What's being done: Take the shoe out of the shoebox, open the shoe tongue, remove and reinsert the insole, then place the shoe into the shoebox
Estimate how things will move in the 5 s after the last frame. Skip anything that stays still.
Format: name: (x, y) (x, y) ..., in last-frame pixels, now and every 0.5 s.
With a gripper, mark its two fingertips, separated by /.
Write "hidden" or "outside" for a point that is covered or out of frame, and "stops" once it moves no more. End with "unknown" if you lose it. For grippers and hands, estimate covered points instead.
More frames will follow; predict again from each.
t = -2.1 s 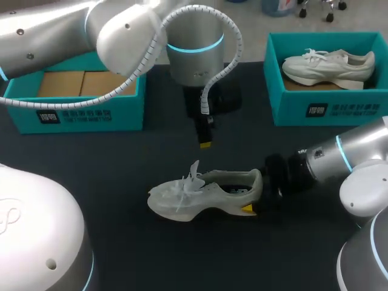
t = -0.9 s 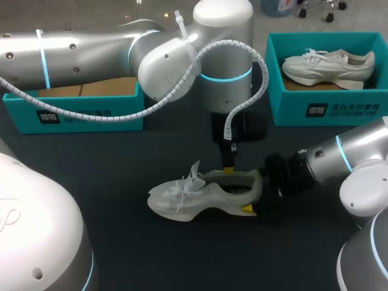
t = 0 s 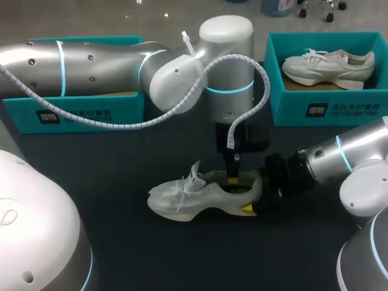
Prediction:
blue and black insole: (207, 196) (207, 196) (207, 196) (207, 196) (207, 196) (207, 196) (207, 196) (207, 196) (207, 195) (208, 191) (211, 185)
robot's left gripper: (233, 182)/(233, 183) (230, 188)/(230, 188) (224, 193)/(224, 194) (223, 199)/(223, 199) (224, 198)/(224, 204) (224, 198)/(223, 206) (222, 200)/(222, 201) (220, 201)/(221, 202) (218, 197)/(218, 198) (217, 190)/(217, 191) (222, 178)/(222, 179)

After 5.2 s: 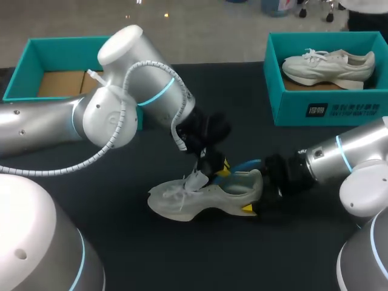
blue and black insole: (213, 183) (217, 181) (218, 183) (220, 180) (221, 178) (223, 173) (227, 160) (231, 154) (234, 147) (242, 131) (247, 117)
robot's left gripper: (225, 174)/(225, 175) (233, 171)/(232, 175) (231, 173)/(232, 183) (224, 176)/(226, 188) (227, 179)/(228, 181) (232, 165)/(233, 166) (235, 151)/(235, 152) (235, 141)/(234, 142) (235, 142)/(235, 143) (242, 126)/(242, 127) (249, 109)/(249, 110)

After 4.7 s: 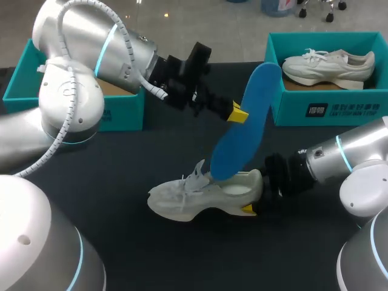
blue and black insole: (245, 124) (248, 113) (252, 104) (261, 108) (260, 105) (250, 105) (247, 110) stops
robot's left gripper: (244, 118)/(244, 119) (249, 100)/(250, 100) (244, 97)/(244, 98) (248, 96)/(248, 96) (253, 95)/(253, 95) (241, 94)/(241, 94) (237, 98)/(237, 98) stops
robot's right gripper: (242, 210)/(241, 186) (242, 210)/(241, 186) (242, 210)/(241, 186) (242, 210)/(241, 186) (242, 210)/(241, 186) (242, 210)/(241, 186) (242, 210)/(241, 186) (242, 210)/(241, 186) (242, 210)/(241, 186) (244, 209)/(242, 182) (247, 202)/(246, 173)

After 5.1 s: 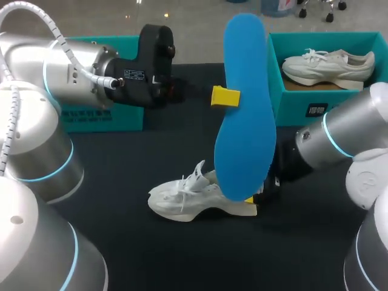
robot's right gripper: (248, 202)/(247, 173) (249, 194)/(248, 165) (248, 192)/(246, 163) (248, 193)/(246, 163) (246, 193)/(244, 163) (246, 193)/(244, 163) (244, 187)/(241, 158) (232, 188)/(229, 159) (227, 187)/(224, 160) (224, 184)/(223, 178) (225, 183)/(225, 182)

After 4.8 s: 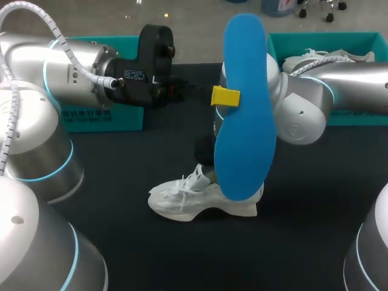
white sneaker: (205, 196) (206, 192) (205, 178) (206, 170) (208, 167) (205, 170) (207, 172) (211, 173) stops
robot's right gripper: (224, 181)/(224, 180) (225, 180)/(225, 179) (222, 176)/(222, 175) (221, 174)/(222, 174) (220, 175)/(222, 176) (216, 179)/(218, 179) (220, 179)/(221, 179) (219, 180)/(227, 180) (212, 160)/(240, 166) (222, 159)/(249, 167) (231, 127)/(252, 143)

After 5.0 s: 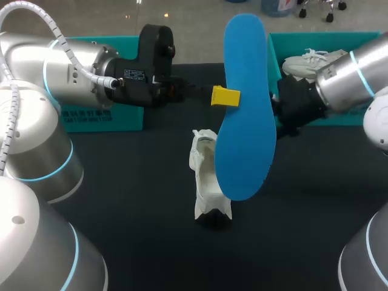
blue and black insole: (246, 111) (246, 111) (246, 111) (246, 111) (243, 105) (233, 94) (222, 87) (211, 84) (202, 81) (199, 82) (197, 98)
robot's left gripper: (237, 98)/(236, 98) (237, 98)/(236, 98) (237, 98)/(236, 98) (237, 98)/(236, 98) (237, 98)/(236, 98) (221, 84)/(221, 85) (211, 96)/(211, 97) (201, 86)/(201, 87) (196, 82)/(196, 84) (192, 82)/(192, 83) (192, 99)/(191, 100)
robot's right gripper: (231, 127)/(252, 143) (252, 105)/(263, 130) (255, 102)/(265, 127) (269, 70)/(269, 95) (271, 64)/(271, 90) stops

